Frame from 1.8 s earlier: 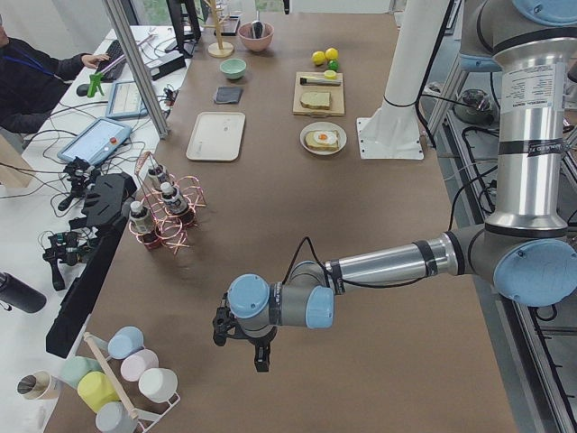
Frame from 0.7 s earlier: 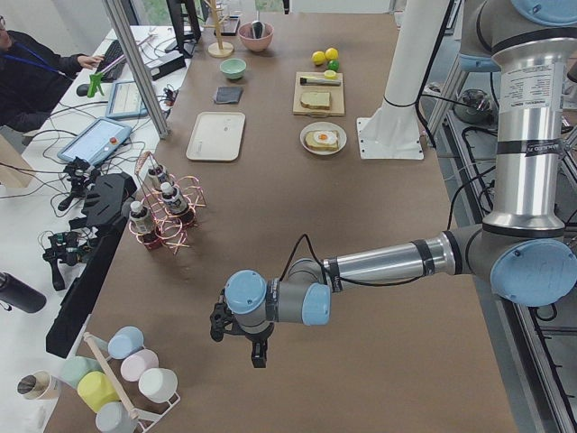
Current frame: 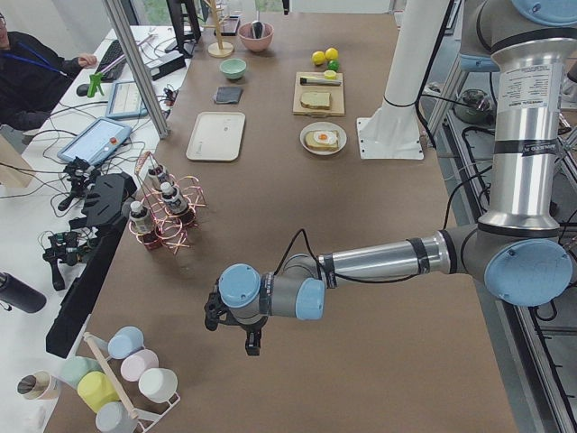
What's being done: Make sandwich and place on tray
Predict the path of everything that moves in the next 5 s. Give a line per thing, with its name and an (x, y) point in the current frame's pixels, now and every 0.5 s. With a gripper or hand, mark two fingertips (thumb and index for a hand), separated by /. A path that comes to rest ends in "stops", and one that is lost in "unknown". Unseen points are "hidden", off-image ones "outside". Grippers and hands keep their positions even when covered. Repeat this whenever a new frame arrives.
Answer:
hand on the right: (91, 66)/(96, 60) (90, 67)/(97, 63) (90, 68)/(97, 65) (89, 69)/(97, 66) (89, 69)/(97, 66) (89, 69)/(97, 66) (65, 48)/(67, 43) (41, 28)/(37, 21) outside outside outside
robot's left gripper: (257, 345)/(260, 313) (255, 342)/(258, 309) (248, 326)/(251, 294) (222, 288)/(232, 258) (214, 239)/(228, 214) (230, 191)/(241, 168) (261, 165)/(267, 144) (274, 159)/(278, 138) (279, 154)/(283, 134) stops
robot's right gripper: (288, 15)/(287, 7) (285, 15)/(284, 6) (285, 14)/(283, 7) (281, 13)/(278, 5) (279, 14)/(275, 6) (274, 26)/(270, 18) (277, 39)/(276, 32) (285, 57)/(286, 51) (301, 81)/(303, 74) (307, 92)/(309, 87) (308, 94)/(309, 90)

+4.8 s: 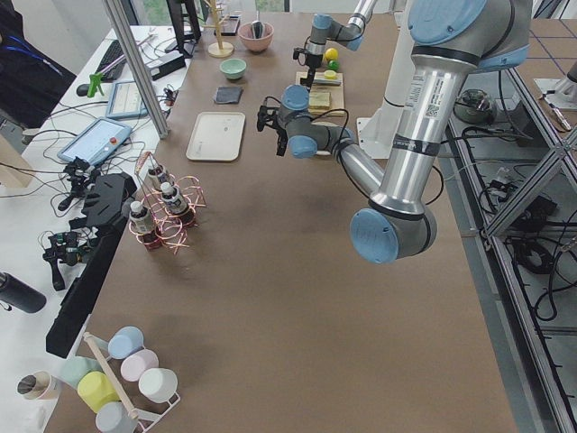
plain bread slice: (316, 100) (316, 100) (316, 100) (315, 100) (314, 96) (312, 93) (313, 97) (317, 110) (321, 123) (322, 131) (322, 134)
robot's right gripper: (308, 94)/(309, 90) (308, 94)/(309, 91) (308, 95)/(309, 92) (309, 97)/(310, 93) (308, 95)/(308, 94) (303, 84)/(303, 84) (304, 89)/(304, 88) (316, 110)/(316, 110) (318, 120)/(318, 120) (316, 123)/(316, 122) (315, 125)/(314, 124)

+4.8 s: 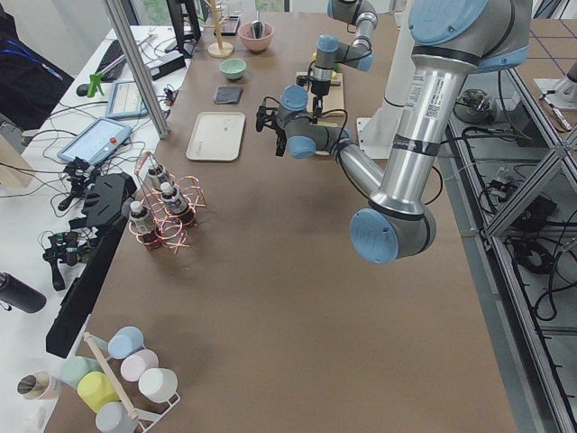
robot's left gripper: (279, 153)/(282, 133) (278, 155)/(282, 134) (279, 154)/(282, 133) (281, 154)/(285, 133) (293, 155)/(297, 135) (312, 159)/(315, 140) (322, 161)/(325, 144) (328, 158)/(329, 150) (327, 157)/(328, 150) (325, 154)/(325, 154) (320, 152)/(320, 151)
robot's right gripper: (315, 124)/(315, 123) (313, 125)/(312, 122) (300, 110)/(299, 104) (278, 84)/(277, 76) (272, 45)/(270, 37) (287, 19)/(283, 11) (291, 12)/(287, 4) stops

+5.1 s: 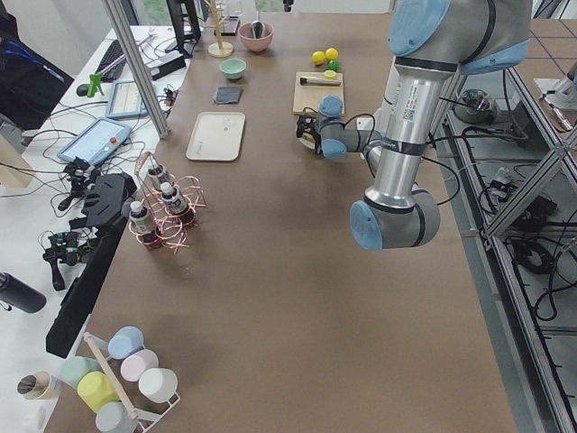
plain bread slice: (317, 132) (281, 128) (245, 123) (222, 123) (218, 128) (215, 133) stops
white plate with egg toast: (318, 135) (282, 131) (246, 127) (222, 126) (218, 132) (214, 137) stops
robot's left gripper: (317, 150)/(317, 150) (292, 142)/(292, 141) (249, 138)/(249, 138) (220, 139)/(221, 139) (211, 143)/(211, 143) (210, 145)/(211, 138) (212, 143)/(216, 126) (241, 146)/(244, 127) (245, 188)/(252, 167) (243, 268)/(253, 244) (265, 325)/(273, 294)

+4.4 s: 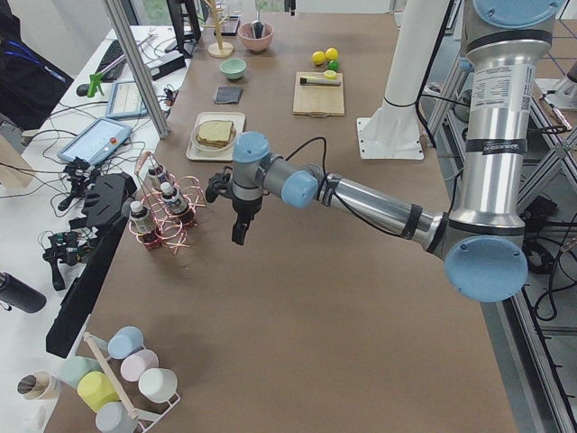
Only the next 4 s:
robot's left gripper: (241, 246)/(251, 223) (262, 320)/(270, 290) (272, 331)/(277, 297) (275, 335)/(279, 301) (274, 335)/(278, 301) (276, 337)/(279, 303) (279, 343)/(282, 308) stops

